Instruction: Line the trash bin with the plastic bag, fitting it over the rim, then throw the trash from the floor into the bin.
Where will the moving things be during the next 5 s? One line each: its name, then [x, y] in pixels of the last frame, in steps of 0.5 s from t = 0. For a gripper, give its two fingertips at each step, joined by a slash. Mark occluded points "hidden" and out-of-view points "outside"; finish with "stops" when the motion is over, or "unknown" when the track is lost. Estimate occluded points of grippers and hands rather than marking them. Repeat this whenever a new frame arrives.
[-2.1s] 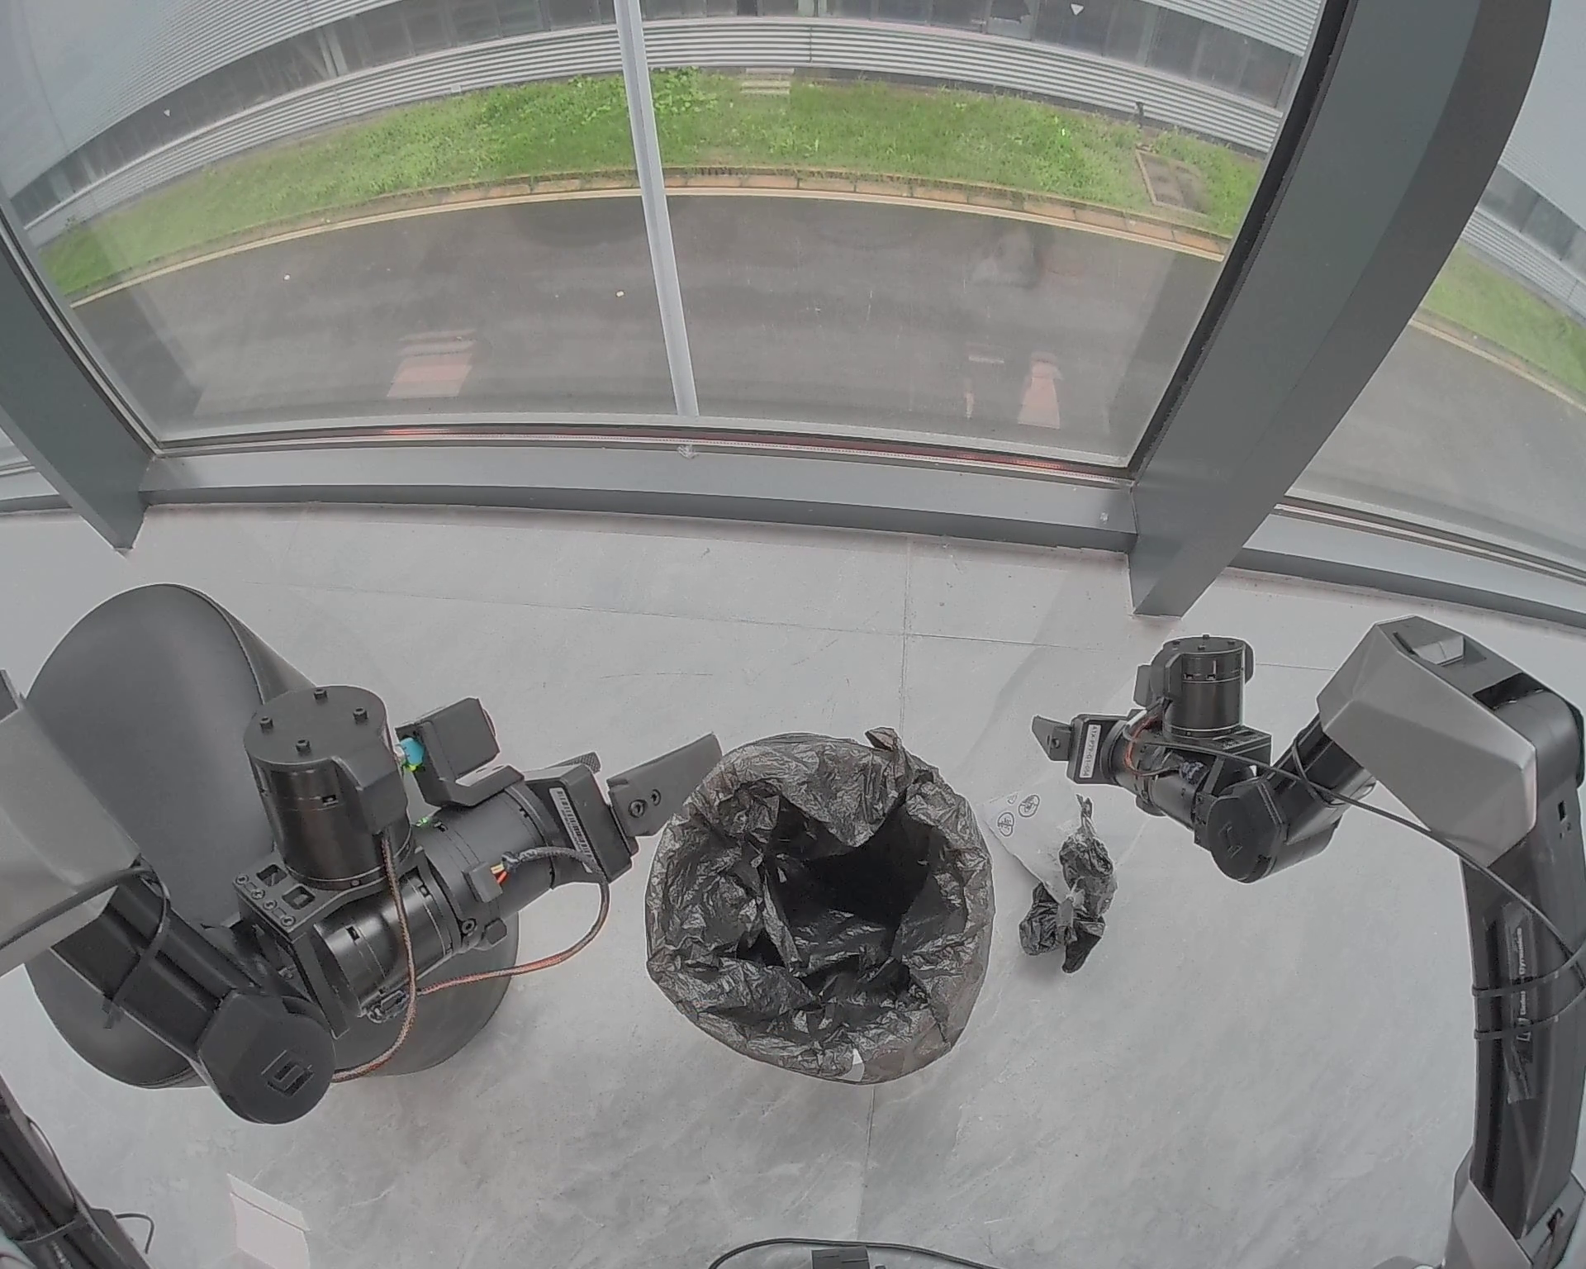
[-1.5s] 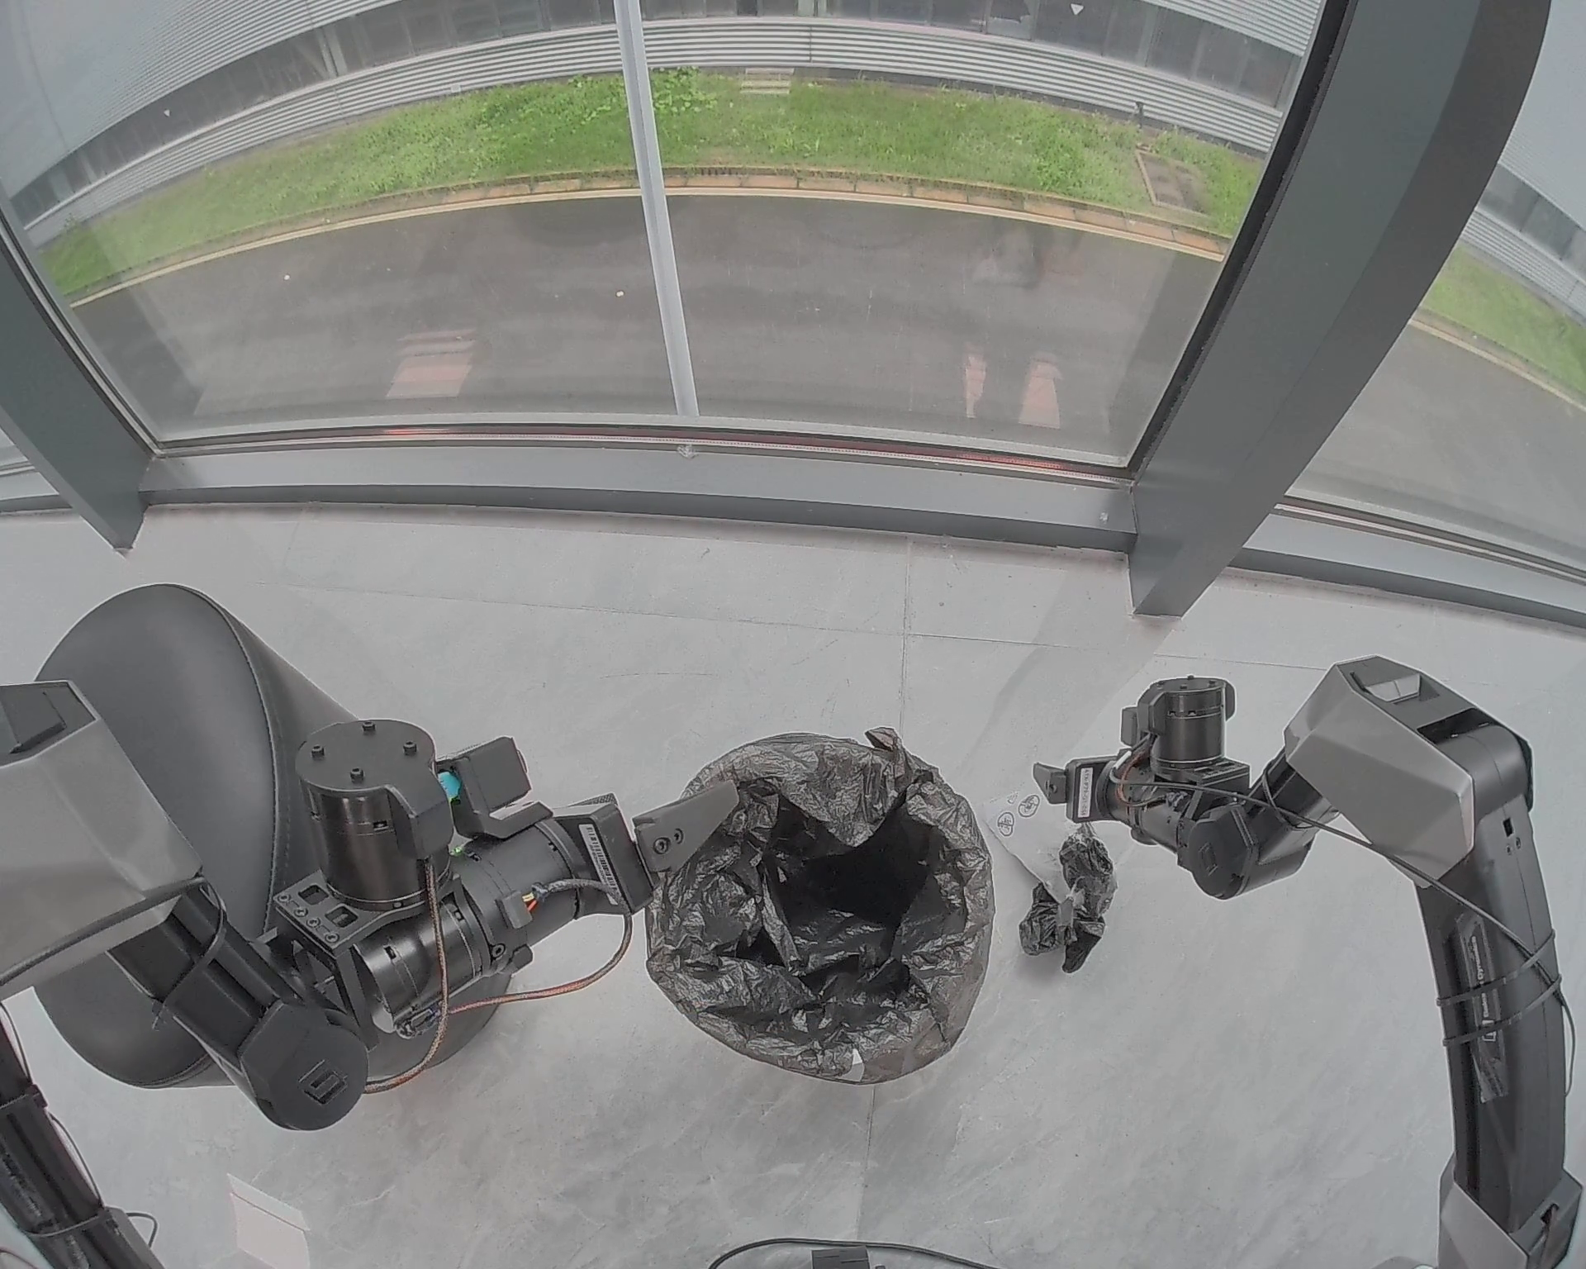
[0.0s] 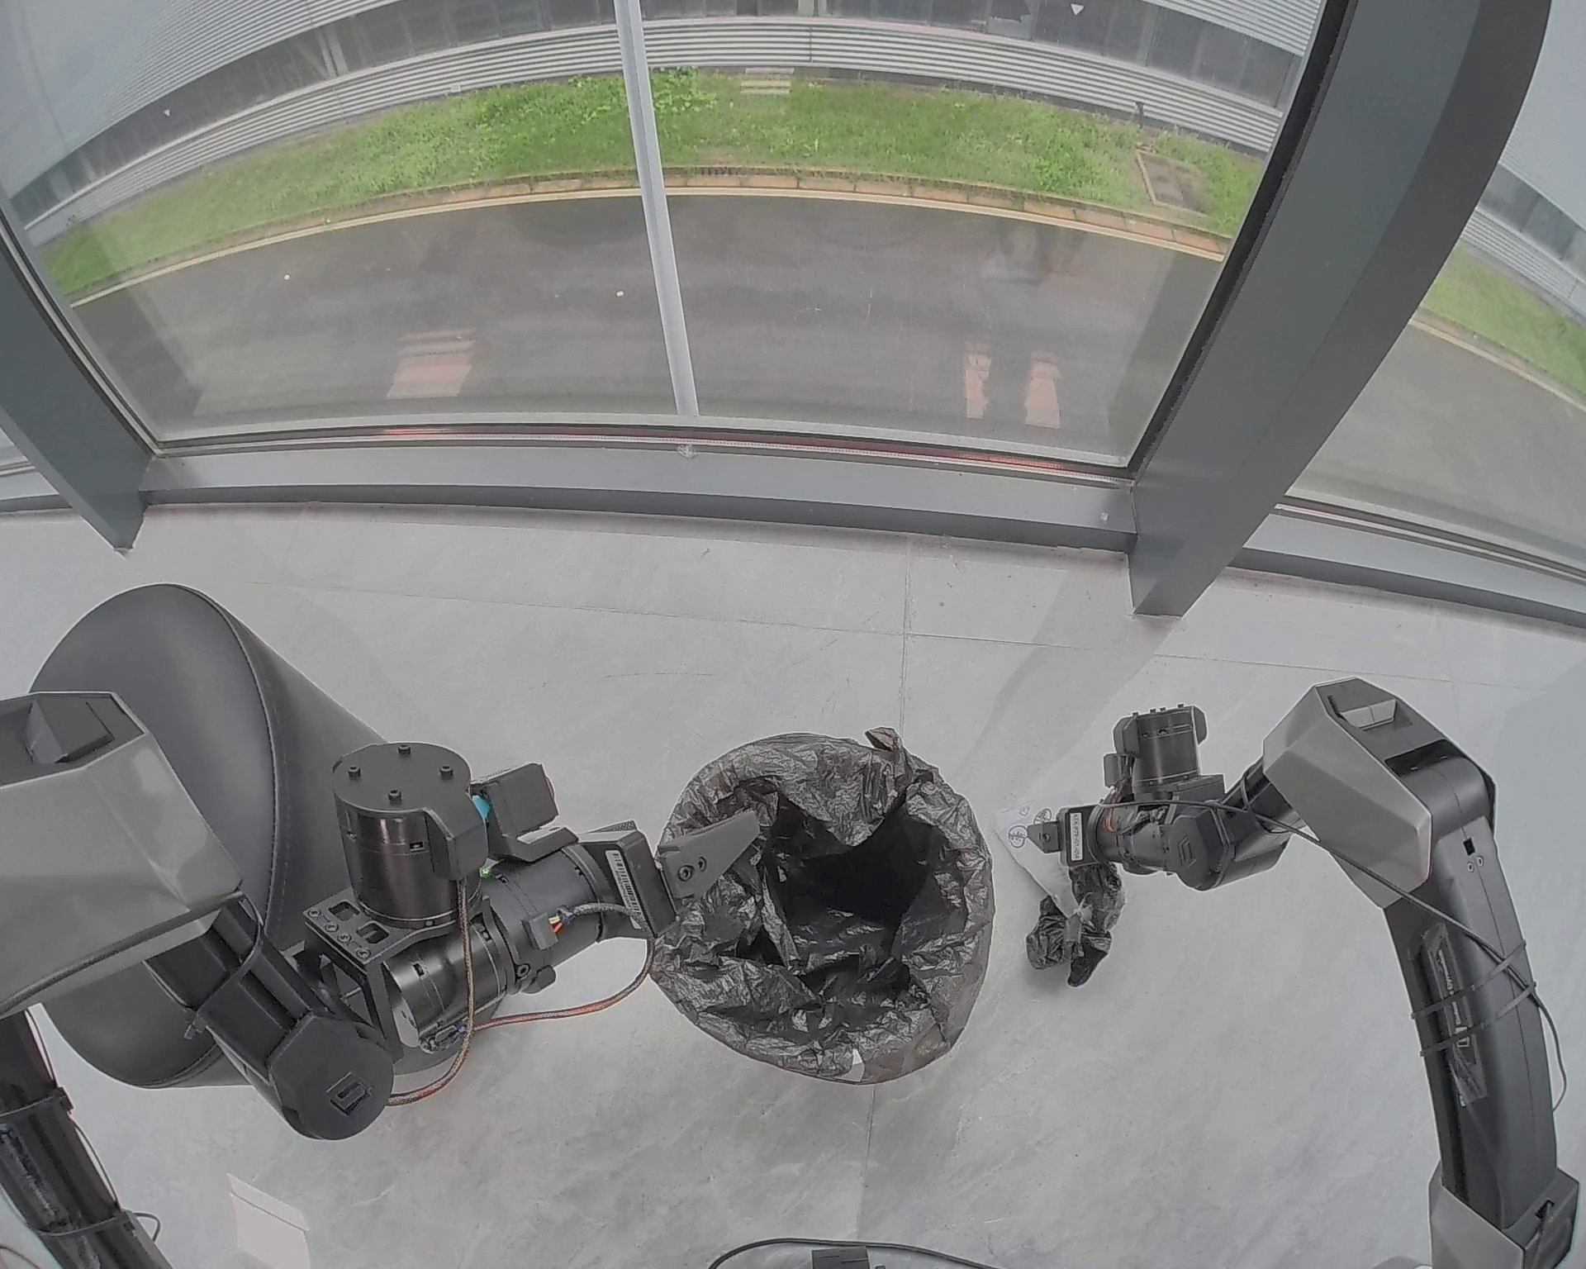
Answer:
white printed plastic bag: [1046, 848] [1049, 849] [1053, 849] [1057, 848] [1068, 819] [1095, 740] [1081, 672] [981, 668] [865, 731] [819, 808] [809, 839]
crumpled black plastic scrap: [1078, 910] [1084, 910] [1090, 910] [1097, 908] [1104, 884] [1123, 820] [1110, 773] [1009, 796] [902, 873] [860, 910] [851, 921]
robot's left gripper: [640, 844]/[753, 836] [640, 844]/[753, 836] [644, 846]/[757, 839] [645, 847]/[757, 839] [645, 838]/[757, 830] [642, 836]/[754, 827] [635, 822]/[748, 814] [630, 814]/[743, 805] stops
robot's right gripper: [1035, 832]/[1119, 821] [1032, 835]/[1117, 824] [1033, 837]/[1117, 826] [1071, 834]/[1081, 833] [1079, 823]/[1084, 823] [1105, 725]/[1111, 726] [1135, 619]/[1141, 620] [1040, 586]/[1048, 586] [900, 706]/[909, 704] [839, 801]/[848, 797] [831, 834]/[840, 830]

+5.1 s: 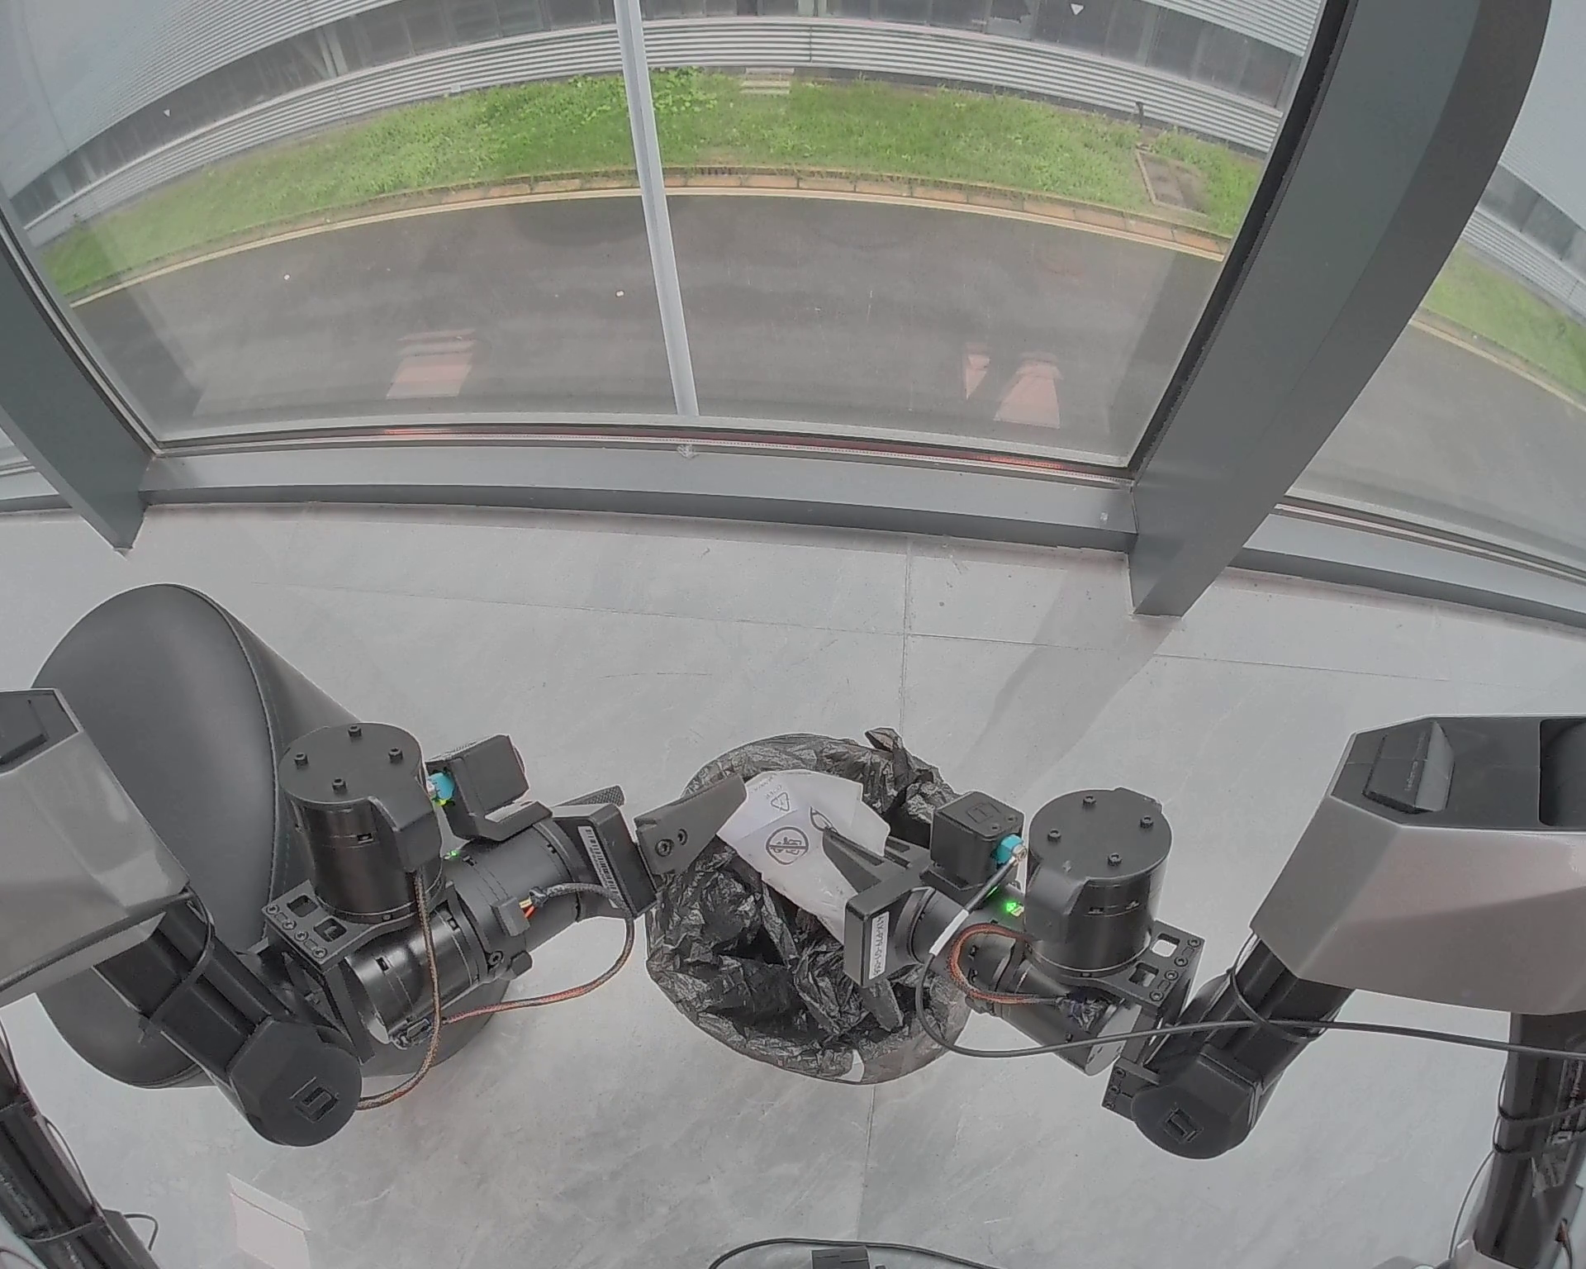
white printed plastic bag: [808, 843] [804, 859] [801, 866] [797, 869] [797, 879] [806, 898] stops
crumpled black plastic scrap: [850, 922] [846, 934] [845, 945] [842, 949] [840, 953] stops
robot's left gripper: [627, 810]/[741, 801] [627, 810]/[741, 802] [627, 810]/[741, 802] [626, 808]/[739, 799] [627, 808]/[741, 800] [628, 810]/[741, 802] [626, 806]/[739, 797] [570, 731]/[692, 720] [304, 759]/[442, 763] [36, 841]/[144, 870] outside/[80, 1025]
robot's right gripper: [832, 836]/[840, 833] [781, 853]/[897, 805] [759, 862]/[885, 808] [712, 874]/[831, 831] [686, 837]/[800, 808] [712, 872]/[820, 847] [705, 803]/[824, 785] [890, 624]/[1032, 623] [1286, 530]/[1414, 526] [1522, 712]/outside outside

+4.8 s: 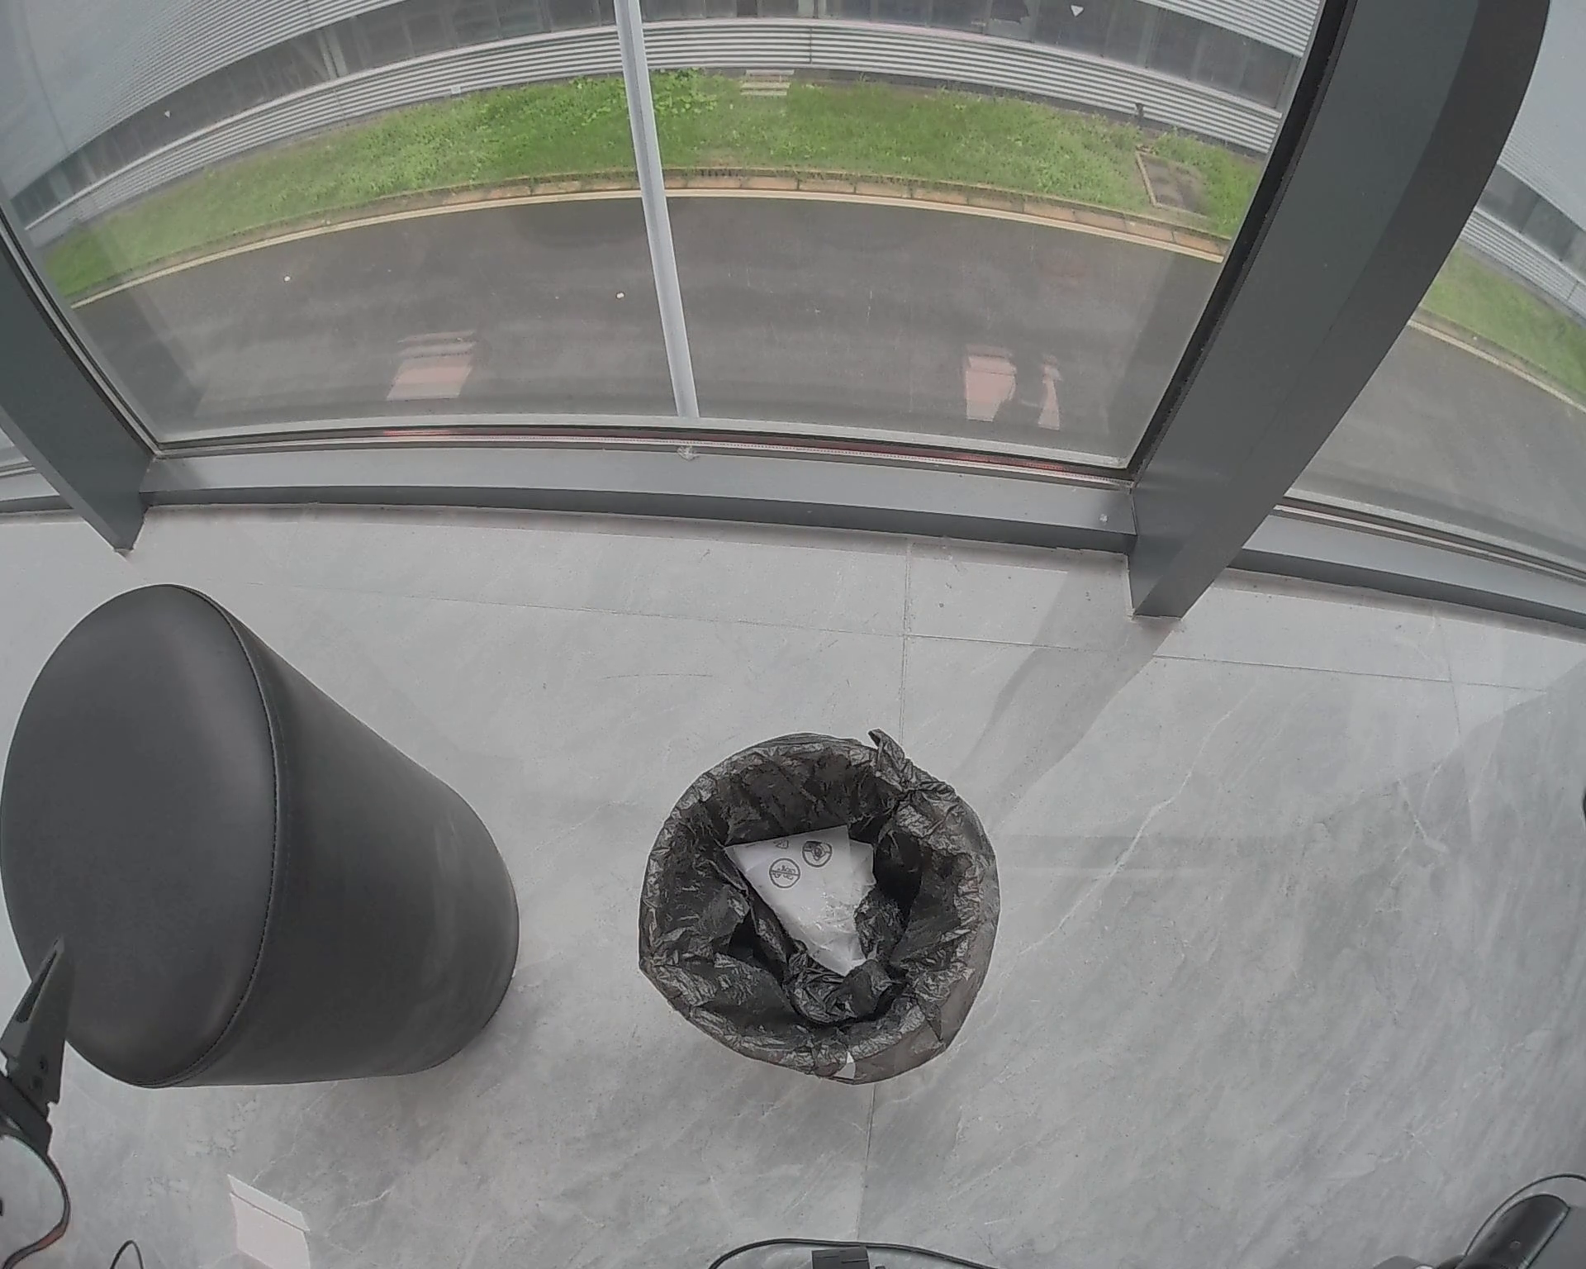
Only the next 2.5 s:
robot's left gripper: outside/[76, 952] [16, 1037]/[124, 1083] [17, 1064]/[127, 1095] [68, 1082]/[177, 1130] [123, 1099]/[241, 1190] [150, 1113]/[274, 1226]
robot's right gripper: outside outside outside [1560, 1002]/outside [1489, 1073]/[1576, 1007] [1538, 1037]/[1541, 1034]

